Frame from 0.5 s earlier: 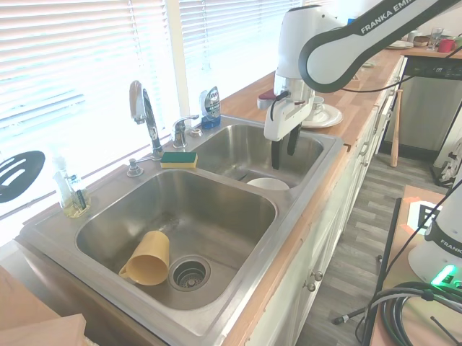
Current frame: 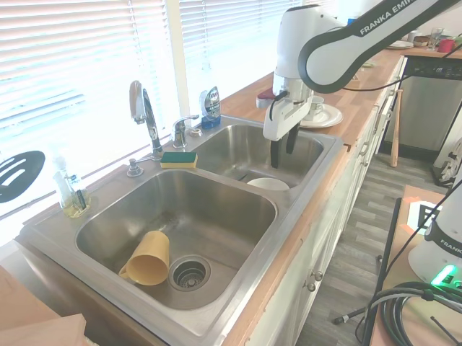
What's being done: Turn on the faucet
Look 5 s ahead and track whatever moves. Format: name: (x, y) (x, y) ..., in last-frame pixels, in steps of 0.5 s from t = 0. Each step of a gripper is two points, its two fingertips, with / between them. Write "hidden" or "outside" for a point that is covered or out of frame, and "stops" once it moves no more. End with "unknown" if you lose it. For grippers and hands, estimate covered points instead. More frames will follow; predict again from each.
gripper: (289, 154)/(278, 167) (286, 153)/(274, 167) (282, 153)/(274, 161) (242, 145)/(241, 145) (210, 139)/(210, 139) (197, 132)/(197, 132) (186, 120)/(186, 120) (188, 118)/(188, 118) (213, 147)/(213, 147) (246, 153)/(246, 153) (278, 158)/(278, 158)

